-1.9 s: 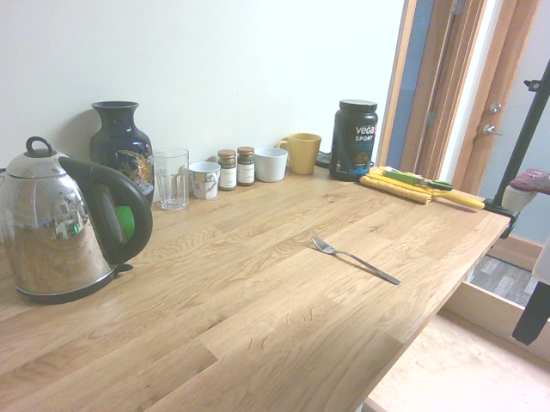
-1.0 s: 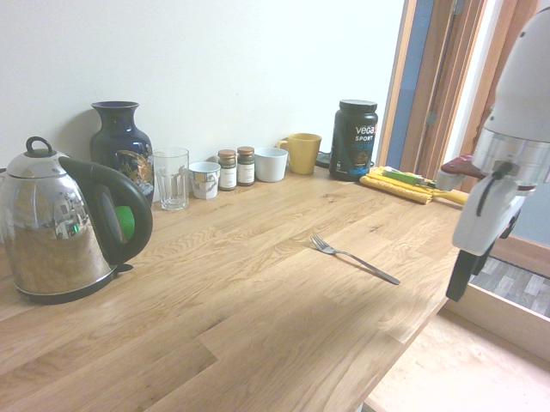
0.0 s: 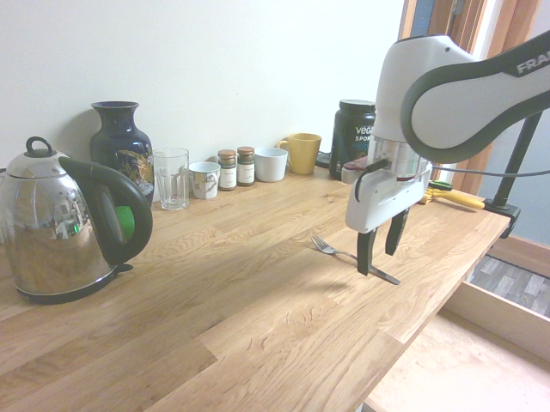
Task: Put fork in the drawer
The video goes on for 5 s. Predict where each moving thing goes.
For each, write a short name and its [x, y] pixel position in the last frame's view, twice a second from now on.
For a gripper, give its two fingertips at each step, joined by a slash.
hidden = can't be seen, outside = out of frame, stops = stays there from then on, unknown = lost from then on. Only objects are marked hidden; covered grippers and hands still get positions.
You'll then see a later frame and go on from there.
silver metal fork: [353, 257] [353, 257] [353, 257] [353, 258] [354, 255] [355, 238] [352, 248] [351, 272] [351, 280] stops
robot gripper: [363, 274]/[389, 254] [354, 272]/[376, 256] [345, 270]/[363, 258] [347, 267]/[356, 260] [352, 259]/[355, 256] [352, 241]/[355, 238] [351, 217]/[354, 215] [351, 206]/[354, 204] [349, 223]/[355, 221] [343, 248]/[359, 243] [332, 259]/[364, 251]

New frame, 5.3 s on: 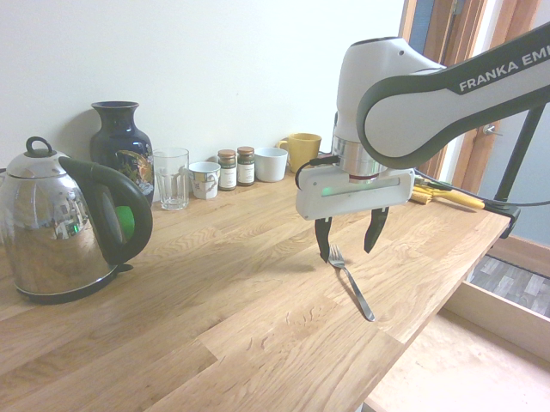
silver metal fork: [351, 280] [351, 280] [351, 280] [351, 280] [353, 280] [355, 277] [355, 254] [371, 232] [438, 224] [511, 262] [544, 322]
robot gripper: [326, 263]/[367, 252] [328, 272]/[371, 262] [330, 279]/[373, 269] [335, 280]/[368, 272] [345, 278]/[359, 274] [348, 275]/[354, 273] [347, 255]/[352, 253] [362, 233]/[367, 231] [422, 226]/[427, 223] [504, 263]/[508, 260] outside

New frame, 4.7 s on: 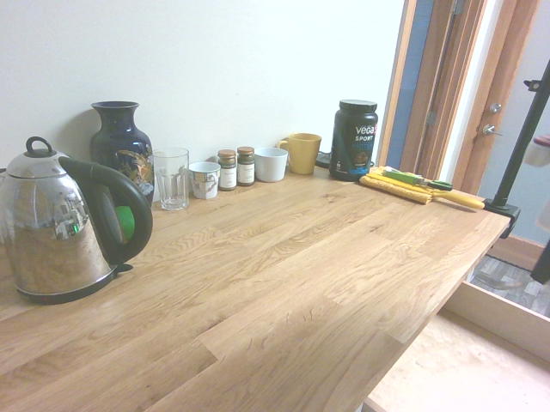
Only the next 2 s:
silver metal fork: [540, 282] [547, 348] [522, 368] [496, 393] [482, 405]
robot gripper: [537, 282]/[541, 278] outside [514, 371]/[518, 367] [487, 394]/[492, 391] [478, 407]/[485, 402]

